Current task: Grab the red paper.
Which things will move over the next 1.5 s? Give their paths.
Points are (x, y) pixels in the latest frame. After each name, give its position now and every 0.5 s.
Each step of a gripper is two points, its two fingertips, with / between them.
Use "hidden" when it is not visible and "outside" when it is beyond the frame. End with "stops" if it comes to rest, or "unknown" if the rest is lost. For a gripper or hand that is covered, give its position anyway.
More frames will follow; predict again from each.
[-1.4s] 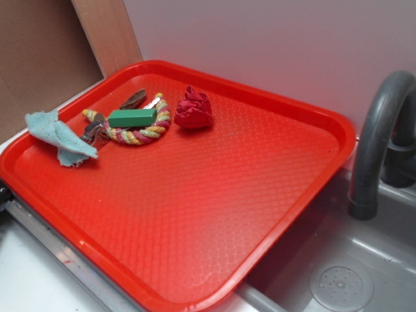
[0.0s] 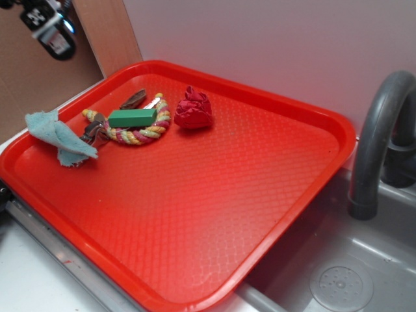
robot's right gripper: (53, 20)/(60, 26) (133, 52)/(145, 62) (172, 71)/(183, 81) (166, 84)/(170, 92)

